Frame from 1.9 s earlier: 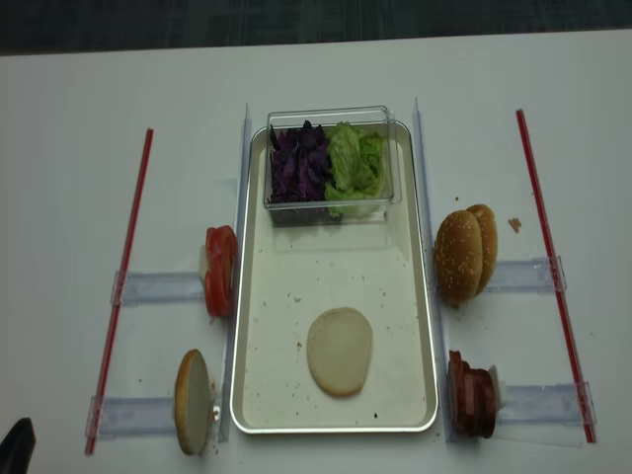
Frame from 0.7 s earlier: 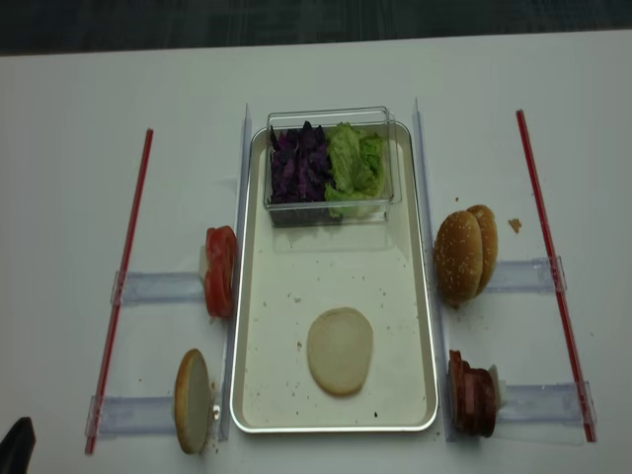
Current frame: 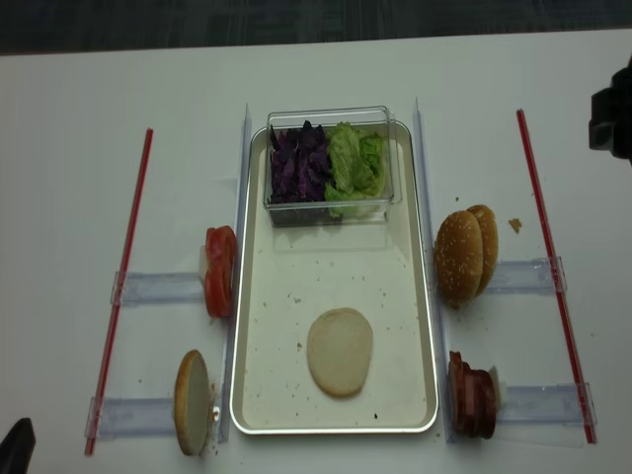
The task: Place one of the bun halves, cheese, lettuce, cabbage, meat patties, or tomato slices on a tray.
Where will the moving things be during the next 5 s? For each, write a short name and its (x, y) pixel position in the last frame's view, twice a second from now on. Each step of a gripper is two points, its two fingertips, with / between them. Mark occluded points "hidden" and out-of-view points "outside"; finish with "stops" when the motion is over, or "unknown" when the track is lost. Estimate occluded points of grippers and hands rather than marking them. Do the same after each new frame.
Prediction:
right gripper: outside (555, 138)/(622, 137) (533, 141)/(591, 139) (505, 124)/(557, 121) (421, 133)/(469, 130) (361, 151)/(407, 145) (337, 163)/(381, 158) (333, 168)/(373, 164) (345, 166)/(369, 164) (352, 166)/(361, 165) (350, 149)/(355, 149)

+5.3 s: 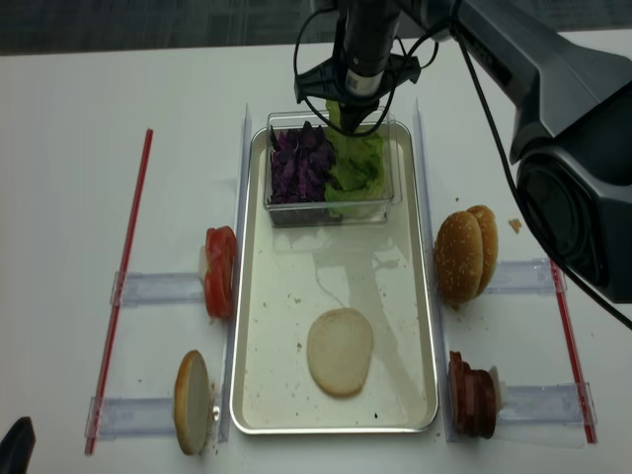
green lettuce leaf: (346, 136) (341, 117) (340, 124) (343, 162) (338, 220) (339, 296) (342, 355) (339, 351) (340, 343) stops
right gripper: (348, 134)/(353, 134) (340, 119)/(345, 119) (338, 127)/(343, 127) (341, 165)/(346, 165) (334, 223)/(340, 223) (335, 300)/(341, 300) (338, 359)/(344, 359) (335, 356)/(341, 356) (337, 345)/(343, 345) (333, 345)/(346, 345) (321, 348)/(357, 345)

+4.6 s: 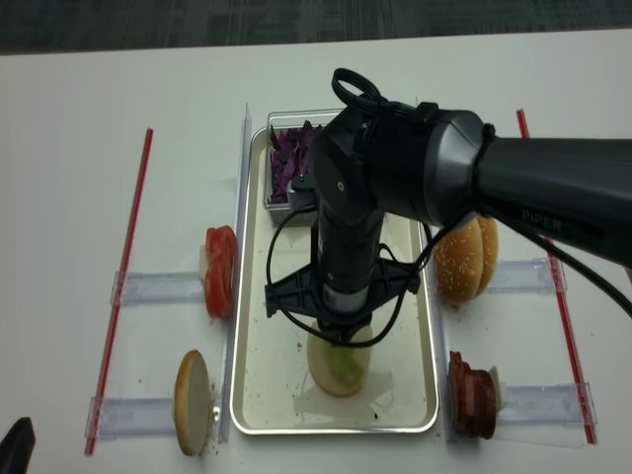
right gripper: (333, 346)/(347, 345) (320, 348)/(358, 345) (317, 351)/(365, 346) (301, 312)/(354, 306) (284, 270)/(342, 262) (328, 210)/(385, 206) (405, 145)/(460, 147) (525, 98)/(582, 103) (540, 117)/(598, 117) (569, 202)/(618, 202) (591, 265)/(630, 265)

